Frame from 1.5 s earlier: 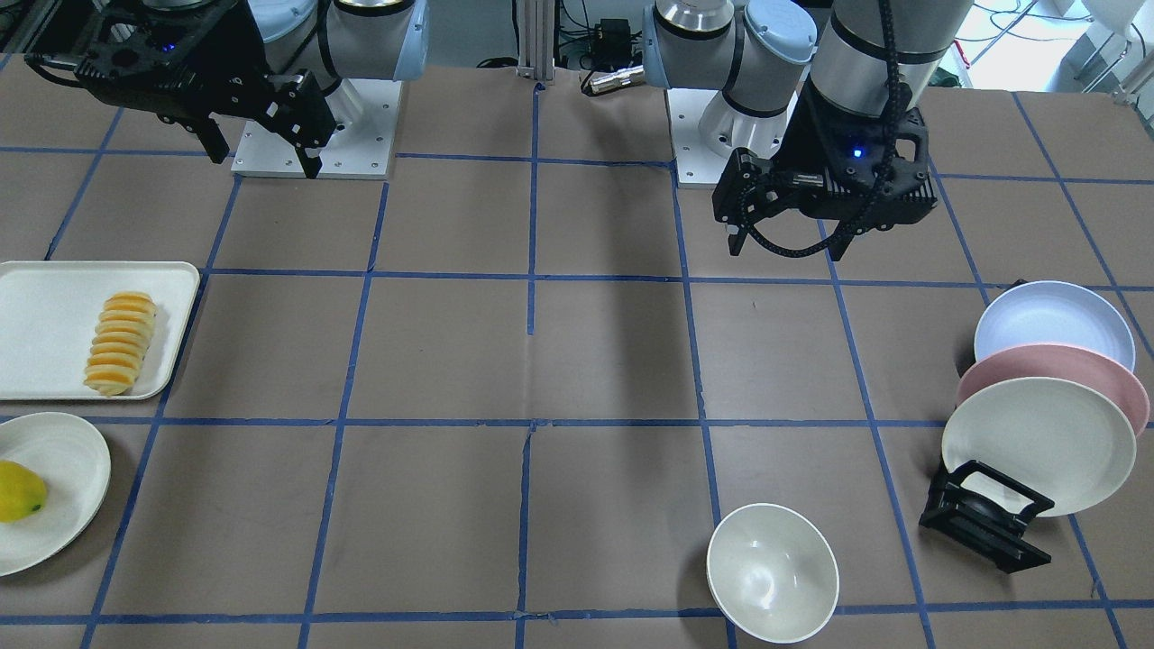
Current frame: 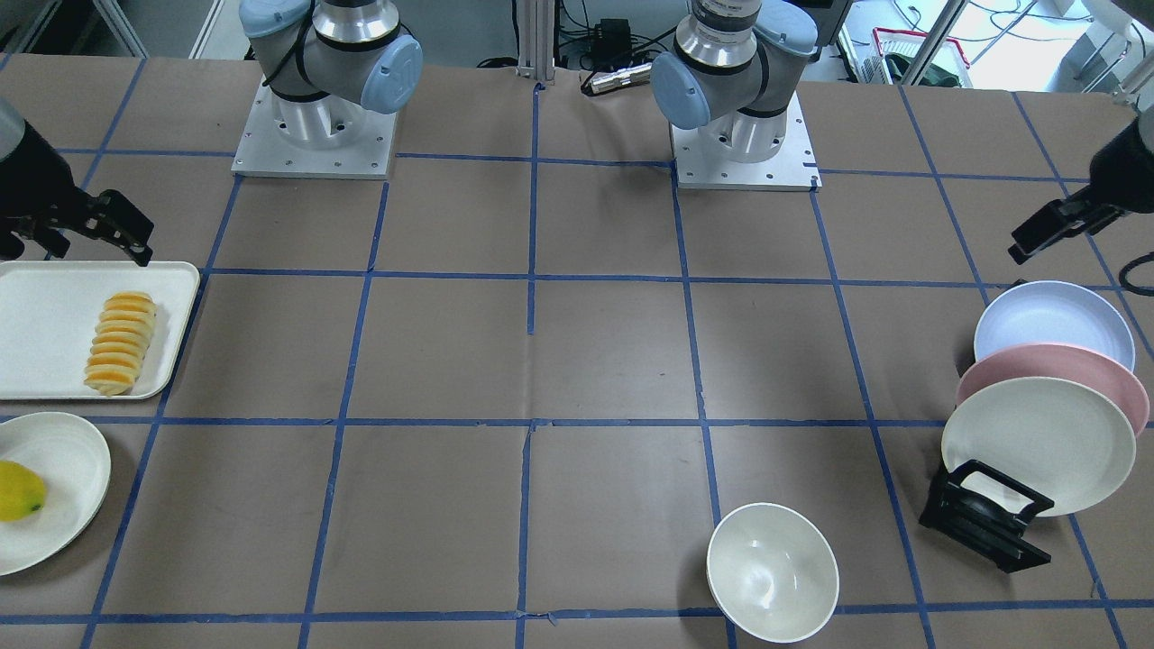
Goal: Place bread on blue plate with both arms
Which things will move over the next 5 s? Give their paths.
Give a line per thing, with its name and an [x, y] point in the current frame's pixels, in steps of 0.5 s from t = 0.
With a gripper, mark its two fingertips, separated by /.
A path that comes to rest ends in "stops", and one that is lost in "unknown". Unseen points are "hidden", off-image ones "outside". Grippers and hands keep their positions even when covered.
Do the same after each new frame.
ridged yellow bread: [121, 343] [121, 343] [121, 343] [118, 340] [106, 329] [98, 317] [98, 307] [99, 296] [136, 295] [180, 297] [224, 299]
blue plate: [1055, 334] [1055, 334] [1055, 334] [1056, 334] [1058, 334] [1062, 332] [1069, 328] [1075, 323] [1021, 296] [953, 263] [879, 238]
robot's left gripper: [1084, 230]/[1017, 257] outside/[1111, 284] [1139, 283]/[1095, 315] [1140, 291]/[1099, 323] [1119, 302]/[1098, 320] [1112, 312]/[1110, 313] [1123, 310]/[1123, 310] [1136, 292]/[1136, 292] [1128, 247]/[1128, 247] [1068, 182]/[1068, 182] [950, 220]/[950, 220]
robot's right gripper: [148, 259]/[71, 250] [115, 309]/[43, 303] [137, 335]/[70, 330] [147, 349]/[83, 344] [137, 345]/[110, 343] [94, 321]/[81, 321] [73, 309]/[63, 308] [107, 303]/[97, 301] [171, 312]/[161, 311] [210, 308]/[200, 306] [237, 308]/[227, 306]

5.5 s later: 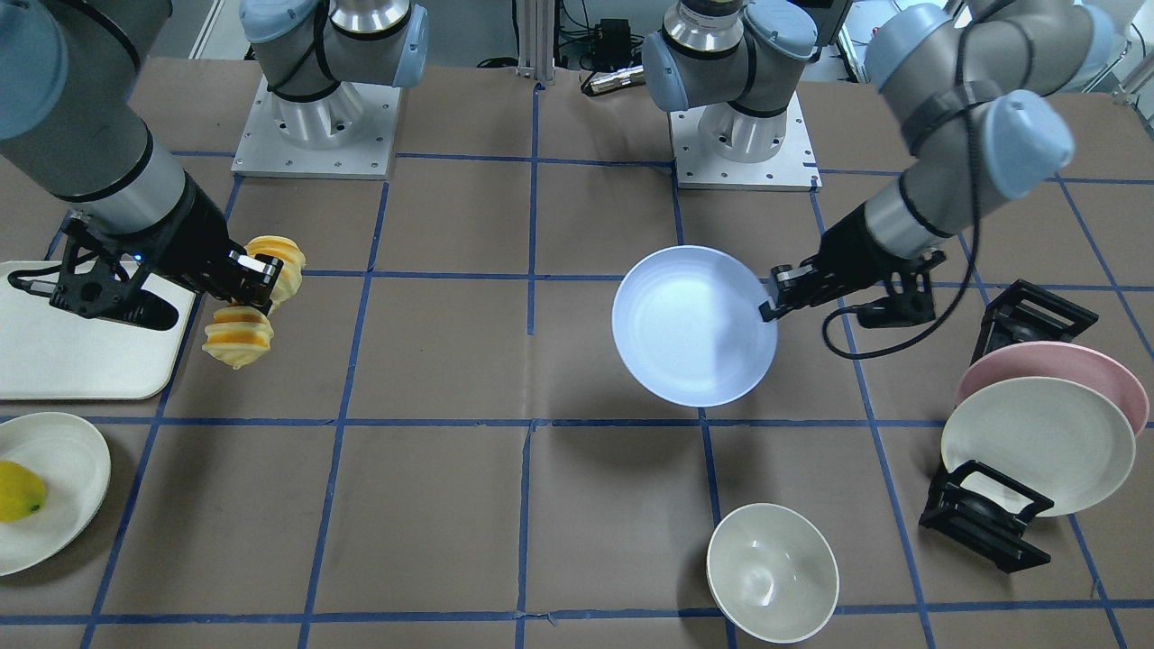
ridged yellow bread: [254, 301] [275, 313] [295, 324] [371, 350] [461, 380] [526, 399] [538, 395] [550, 392] stops
blue plate: [694, 326] [619, 357] [544, 387] [528, 393] stops
robot's left gripper: [767, 315]/[767, 315] [646, 363]/[646, 363] [599, 378]/[599, 378] [632, 380]/[596, 385] [751, 317]/[677, 321] [808, 251]/[725, 248] [822, 244]/[731, 237] [817, 236]/[726, 228] [808, 232]/[720, 223] stops
robot's right gripper: [266, 310]/[256, 308] [271, 312]/[261, 310] [294, 329]/[284, 327] [396, 369]/[387, 368] [493, 391]/[484, 389] [534, 397]/[526, 395] [544, 393]/[533, 391] [563, 389]/[507, 380] [551, 368]/[485, 356] [457, 343]/[384, 328] [321, 293]/[242, 270]

